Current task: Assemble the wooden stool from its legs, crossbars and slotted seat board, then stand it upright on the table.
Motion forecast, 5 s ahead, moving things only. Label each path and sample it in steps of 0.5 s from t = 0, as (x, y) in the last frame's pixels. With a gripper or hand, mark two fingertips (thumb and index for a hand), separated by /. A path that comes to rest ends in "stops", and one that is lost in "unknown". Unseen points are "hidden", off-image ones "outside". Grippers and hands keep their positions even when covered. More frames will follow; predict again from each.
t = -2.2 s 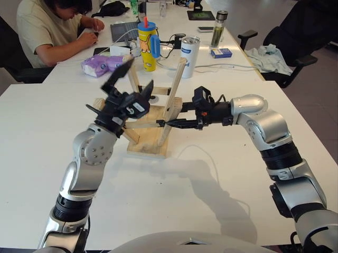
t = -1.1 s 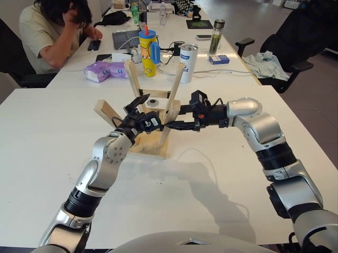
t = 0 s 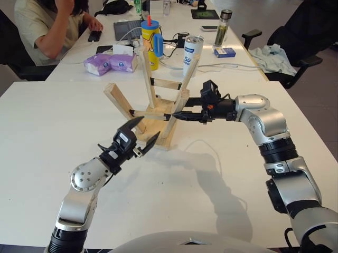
wooden stool: (157, 106) (156, 108) (157, 108) (157, 109) (157, 109) (157, 106) (157, 105) (156, 103) (158, 102) (156, 102) (153, 97)
left gripper: (144, 116)/(160, 131) (146, 138)/(158, 150) (145, 139)/(158, 150) (145, 139)/(157, 150) (144, 139)/(157, 149) (145, 138)/(158, 147) (146, 137)/(161, 144) (144, 138)/(161, 144) (115, 140)/(134, 142) (84, 96)/(106, 95) (92, 99)/(118, 99)
right gripper: (172, 115)/(178, 102) (180, 139)/(182, 120) (167, 114)/(173, 99) (154, 90)/(164, 78) (149, 73)/(162, 65) (177, 89)/(190, 82) (189, 115)/(201, 108) (165, 135)/(171, 127) (168, 123)/(177, 118) (215, 105)/(231, 104) (177, 104)/(192, 100)
hand on the left: (69, 2)/(67, 0) (92, 35)/(96, 36) (95, 37)/(99, 38) (97, 39)/(101, 40) (99, 40)/(103, 41) (100, 38)/(104, 39) (100, 36)/(103, 37) (97, 35)/(101, 37) (96, 34)/(100, 36) (95, 35)/(99, 36) (98, 34)/(102, 35)
hand on the right: (92, 28)/(96, 31) (96, 25)/(101, 27) (98, 28)/(102, 30) (100, 30)/(103, 33) (101, 32)/(104, 35) (101, 31)/(104, 33) (101, 29)/(104, 32) stops

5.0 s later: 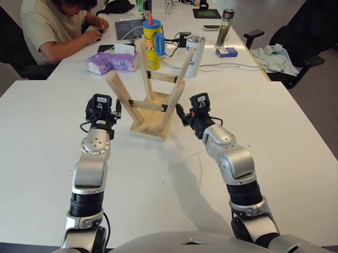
wooden stool: (153, 97) (154, 93) (149, 100) (158, 114) (158, 114) (160, 114) (164, 111) (166, 106) (165, 108) (165, 110) (164, 111)
left gripper: (92, 99)/(118, 99) (89, 122)/(112, 123) (101, 125)/(120, 128) (104, 129)/(123, 133) (96, 142)/(116, 144) (106, 143)/(124, 146) (115, 136)/(129, 136) (120, 123)/(129, 123) (120, 125)/(128, 132) (121, 127)/(128, 141) (127, 128)/(133, 142)
right gripper: (177, 104)/(192, 100) (178, 80)/(192, 71) (147, 101)/(148, 85) (147, 126)/(157, 118) (189, 150)/(200, 144) (195, 134)/(206, 129) (201, 126)/(211, 122) (208, 116)/(217, 112) (209, 122)/(219, 118) (209, 127)/(221, 123) (207, 129)/(219, 125)

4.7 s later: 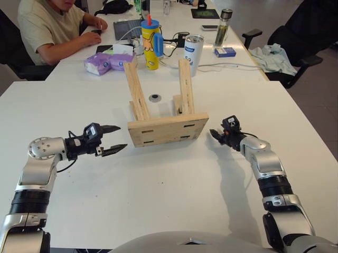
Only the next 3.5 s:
wooden stool: (164, 111) (164, 111) (154, 105) (130, 92) (105, 79) (95, 73) stops
left gripper: (121, 128)/(127, 144) (131, 129)/(137, 140) (125, 120)/(130, 126) (93, 95)/(98, 98) (62, 71)/(66, 70) (66, 75)/(71, 73) (92, 99)/(102, 97) (108, 113)/(120, 111)
right gripper: (210, 130)/(222, 125) (206, 129)/(217, 124) (203, 129)/(214, 124) (202, 129)/(213, 125) stops
hand on the left: (98, 37)/(101, 39) (101, 40)/(106, 40) (98, 43)/(104, 42) (85, 47)/(91, 47) (72, 52)/(77, 52) outside outside outside

